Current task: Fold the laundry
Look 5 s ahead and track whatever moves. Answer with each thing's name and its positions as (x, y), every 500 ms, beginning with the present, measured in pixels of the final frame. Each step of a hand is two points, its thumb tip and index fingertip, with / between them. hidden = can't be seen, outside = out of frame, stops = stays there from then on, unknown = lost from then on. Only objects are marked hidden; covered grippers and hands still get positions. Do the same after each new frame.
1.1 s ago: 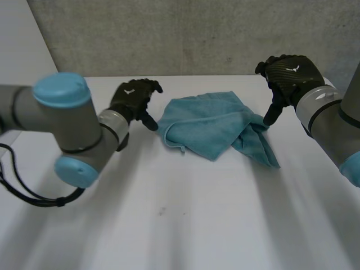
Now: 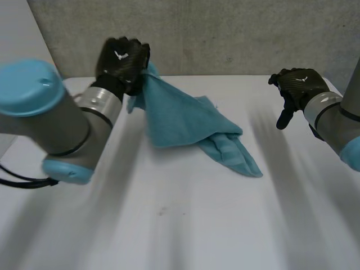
teal towel: (191, 120) (163, 123) (175, 56) (191, 148) (188, 146) (187, 146) (188, 134) (188, 113) (188, 109) (188, 128) (188, 138)
left robot hand: (139, 86)/(146, 70) (111, 79)/(120, 63) outside (87, 137)/(92, 126) (69, 134)/(72, 123) (66, 135)/(69, 124) (66, 111)/(69, 100) (64, 71)/(68, 60) (68, 73)/(72, 60) (79, 138)/(84, 121) (78, 177)/(82, 158)
right robot hand: (280, 126)/(270, 82) (214, 149)/(217, 133) outside (271, 184)/(251, 138) (296, 188)/(278, 152) (299, 176)/(288, 155) (305, 135)/(297, 121) (316, 77)/(309, 64) (324, 66)/(318, 52) (326, 124)/(320, 110) (330, 158)/(325, 144)

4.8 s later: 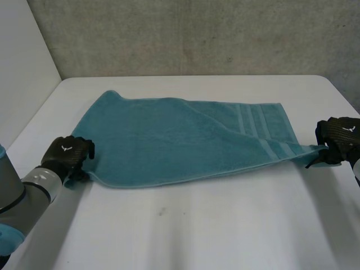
teal towel: (188, 139) (188, 136) (187, 133) (189, 107) (189, 36) (194, 110) (203, 162) (210, 152) stops
left robot hand: (86, 177)/(92, 157) (65, 176)/(69, 160) (26, 155)/(30, 140) (34, 83)/(38, 69) outside (75, 145)/(79, 132) (66, 162)/(77, 147) (91, 130)/(99, 117) (100, 114)/(118, 78) (101, 130)/(117, 84) (103, 152)/(113, 102)
right robot hand: (328, 159)/(321, 145) (333, 155)/(330, 143) (346, 160)/(340, 148) (350, 90)/(346, 75) outside (317, 156)/(310, 143) (345, 164)/(333, 151) (332, 134)/(327, 121) (339, 113)/(340, 70) (343, 136)/(341, 94) (345, 169)/(338, 139)

